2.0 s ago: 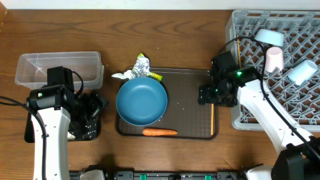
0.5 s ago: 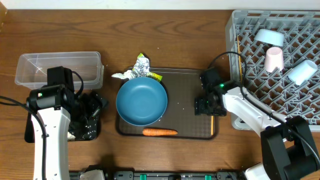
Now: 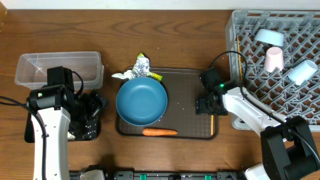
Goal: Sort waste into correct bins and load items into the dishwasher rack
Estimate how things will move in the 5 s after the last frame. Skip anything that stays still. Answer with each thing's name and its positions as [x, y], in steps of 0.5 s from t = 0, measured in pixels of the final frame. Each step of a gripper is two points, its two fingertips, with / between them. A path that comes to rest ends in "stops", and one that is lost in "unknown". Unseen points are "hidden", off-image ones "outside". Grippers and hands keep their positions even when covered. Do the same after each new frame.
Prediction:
wooden chopstick: [213, 109] [213, 109] [213, 109] [205, 109] [204, 109] [204, 103] [208, 79] [218, 57] [250, 38] [252, 41] [239, 56]
robot's right gripper: [198, 110]/[215, 111] [198, 110]/[214, 111] [201, 111]/[212, 112] [203, 113]/[205, 113] [204, 114]/[204, 114] [202, 110]/[202, 110] [198, 92]/[198, 92] [222, 60]/[222, 60] [260, 40]/[260, 40] [253, 45]/[254, 45] [244, 49]/[252, 50]

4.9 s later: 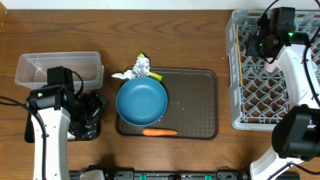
wooden chopstick: [239, 53] [239, 60] stops
blue plate: [142, 101] [142, 101] [142, 101] [142, 101] [144, 102] [150, 103] [165, 105] [171, 106] [173, 107] [173, 107] [176, 105]
robot's right gripper: [247, 48]/[253, 49] [237, 53]/[249, 55] [196, 66]/[215, 64] [159, 89]/[179, 83] [158, 103]/[177, 99] [166, 108]/[176, 106] [192, 100]/[202, 99] [186, 81]/[203, 79] [145, 108]/[161, 100] [145, 118]/[156, 113] [153, 115]/[154, 115]

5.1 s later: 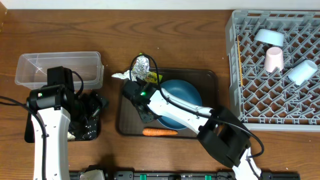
blue plate: [177, 105] [181, 97] [195, 82] [236, 57] [263, 57] [281, 43] [307, 16] [302, 6] [296, 10] [287, 10] [278, 11]
robot's right gripper: [154, 114]/[154, 114] [158, 107]/[158, 107] [166, 82]/[166, 82] [221, 48]/[221, 48] [250, 55]/[250, 55] [282, 33]/[282, 33] [313, 3]/[313, 3] outside [299, 3]/[299, 3] [292, 9]/[292, 9] [296, 6]/[297, 5]

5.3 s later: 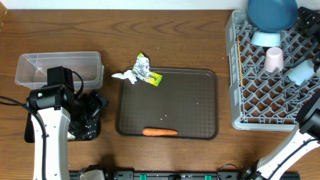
blue plate: [273, 11] [273, 11] [273, 11] [273, 11] [273, 11] [273, 11] [273, 11] [274, 10] [273, 9] [277, 9] [282, 9]
robot's right gripper: [300, 8]/[301, 8] [294, 9]/[302, 1] [274, 15]/[277, 5] [250, 10]/outside outside outside/[273, 12] [238, 5]/[265, 4] [237, 19]/[262, 15] [243, 27]/[262, 24] [255, 27]/[262, 27] [262, 22]/[262, 22]

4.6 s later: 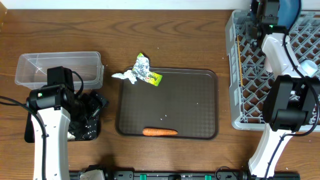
blue plate: [278, 8] [283, 9] [283, 9] [283, 9] [284, 9] [298, 10] [303, 10] [303, 14] [296, 9] [293, 11] [296, 14]
robot's right gripper: [256, 27]/[260, 26] [265, 20]/[266, 20] [259, 12]/[276, 11] [257, 17]/[271, 15] [260, 22]/[271, 21] [268, 21]/[270, 21] [272, 17]/[272, 17] [294, 9]/[294, 9] [300, 2]/[300, 2] [296, 7]/[296, 7] [301, 10]/[301, 10]

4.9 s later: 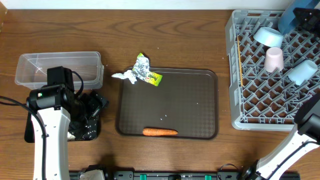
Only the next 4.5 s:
blue plate: [294, 12] [306, 23] [306, 27] [307, 31] stops
robot's right gripper: [297, 9]/[297, 9] [318, 18]/[319, 20] outside outside [314, 16]/outside [222, 62]/[245, 61] [172, 84]/[197, 75] [156, 94]/[180, 84] [191, 72]/[218, 69] [213, 69]/[241, 69]

